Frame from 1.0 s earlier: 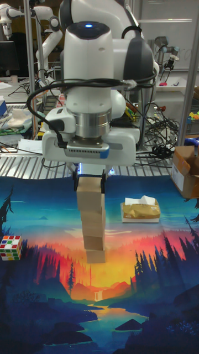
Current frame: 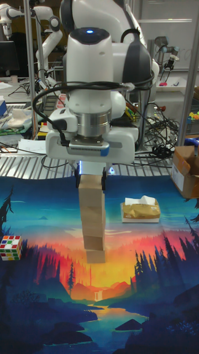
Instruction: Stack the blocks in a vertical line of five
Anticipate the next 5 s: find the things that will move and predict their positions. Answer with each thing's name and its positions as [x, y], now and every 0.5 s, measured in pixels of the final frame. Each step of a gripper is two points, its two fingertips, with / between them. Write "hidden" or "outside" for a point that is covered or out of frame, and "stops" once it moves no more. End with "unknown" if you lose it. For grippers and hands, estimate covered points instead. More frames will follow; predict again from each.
robot gripper: [77, 188]/[104, 190] [77, 187]/[104, 189] [78, 187]/[104, 189] [78, 187]/[104, 189] [78, 187]/[104, 189] [78, 187]/[103, 189] [78, 186]/[103, 190] [76, 186]/[105, 190] [74, 186]/[108, 191] [73, 188]/[109, 194] [72, 191]/[109, 197]

